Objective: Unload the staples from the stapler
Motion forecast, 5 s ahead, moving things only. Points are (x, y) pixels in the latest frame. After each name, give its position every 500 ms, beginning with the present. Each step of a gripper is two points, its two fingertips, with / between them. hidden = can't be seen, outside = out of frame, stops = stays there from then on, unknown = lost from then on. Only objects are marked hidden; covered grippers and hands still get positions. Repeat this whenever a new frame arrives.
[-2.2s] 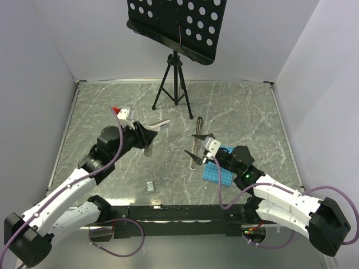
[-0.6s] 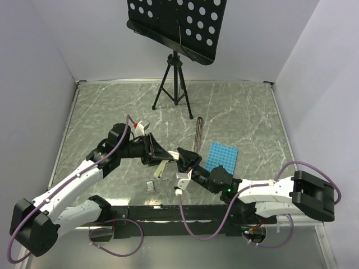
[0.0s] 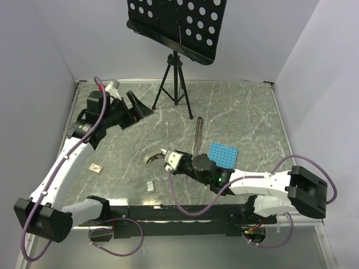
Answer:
beige and white stapler: (159, 156) (165, 133) (167, 132) (167, 131) (166, 132) (164, 135) (163, 138) (161, 135) (160, 137) (162, 140) (151, 145)
robot's left gripper: (139, 120)/(153, 112) (98, 132)/(117, 124) (101, 133)/(121, 126) (102, 133)/(122, 126) (103, 133)/(122, 127) (104, 133)/(124, 127) (114, 132)/(132, 128) (132, 134)/(148, 136) (140, 134)/(151, 137) (147, 137)/(151, 138) (136, 139)/(141, 139)
robot's right gripper: (166, 157)/(169, 151) (169, 146)/(174, 143) (171, 144)/(176, 142) (172, 144)/(177, 142) (172, 143)/(177, 141) (172, 144)/(177, 142) (171, 146)/(176, 144) (168, 138)/(171, 136) (167, 143)/(170, 141) (170, 146)/(173, 145) (177, 146)/(188, 140)

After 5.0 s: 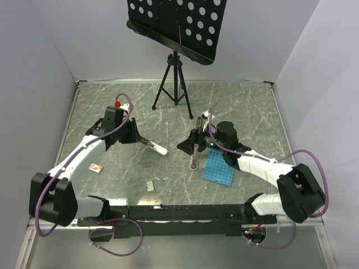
robot's left gripper: (136, 139)/(141, 139) (132, 135)/(136, 134) (128, 136)/(141, 132) (122, 123)/(139, 120) (120, 129)/(137, 127) (116, 129)/(134, 128) (115, 132)/(133, 130) (118, 134)/(135, 132) (116, 135)/(132, 132) (100, 134)/(119, 126) (83, 133)/(102, 122)
robot's right gripper: (177, 146)/(188, 140) (180, 145)/(191, 139) (181, 144)/(192, 138) (188, 143)/(201, 141) (199, 145)/(215, 145) (210, 147)/(228, 148) (207, 151)/(223, 152) (201, 156)/(215, 156) (187, 154)/(199, 153) (158, 176)/(170, 172) (154, 178)/(165, 170)

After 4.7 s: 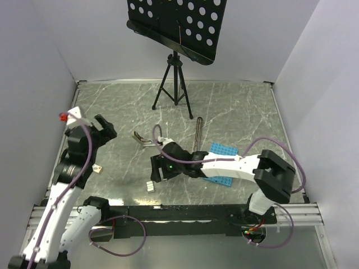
robot's left gripper: (92, 133)/(111, 124) (82, 134)/(100, 123) (79, 134)/(98, 122) stops
robot's right gripper: (152, 178)/(165, 173) (154, 178)/(164, 171) (157, 177)/(165, 172) (156, 177)/(162, 173) (155, 180)/(159, 179) (157, 182)/(158, 182) (158, 181)/(159, 181) (157, 178)/(160, 177) stops

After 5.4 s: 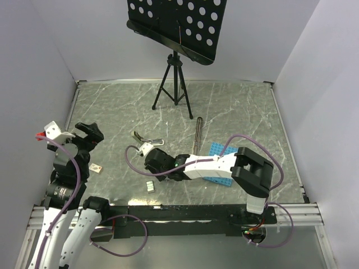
robot's left gripper: (76, 135)/(94, 123) (69, 139)/(86, 126) stops
robot's right gripper: (156, 174)/(157, 172) (149, 180)/(149, 178) (147, 182)/(147, 180) (148, 184)/(148, 182) (149, 186)/(149, 184) (149, 187)/(149, 184) (146, 184)/(147, 179) (146, 181)/(147, 172) (148, 183)/(149, 174) (149, 184)/(149, 176) (150, 173)/(151, 166)

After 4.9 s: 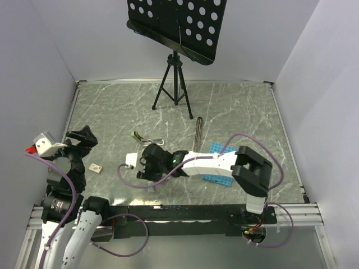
robot's right gripper: (148, 178)/(149, 169) (160, 174)/(161, 168) (164, 177)/(165, 172) (164, 178)/(165, 173) (165, 181)/(166, 175) (166, 180)/(166, 176) (166, 179)/(166, 177) (166, 179)/(166, 177) (166, 179)/(166, 177) (159, 178)/(160, 176) (151, 178)/(151, 176)

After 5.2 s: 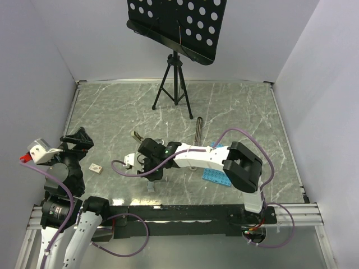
robot's left gripper: (65, 141)/(81, 127) (65, 141)/(80, 127) (64, 141)/(80, 127) (64, 141)/(80, 127) (64, 141)/(80, 127) (64, 141)/(80, 127) (66, 140)/(82, 126) (98, 140)/(114, 128) (123, 167)/(123, 167) (131, 186)/(131, 186) (146, 187)/(146, 187)
robot's right gripper: (151, 181)/(151, 179) (148, 183)/(148, 181) (148, 183)/(148, 181) (148, 184)/(148, 182) (149, 185)/(149, 183) (149, 185)/(149, 181) (151, 185)/(152, 178) (161, 183)/(174, 170) (172, 174)/(188, 165) (179, 173)/(195, 164) (181, 174)/(196, 165)

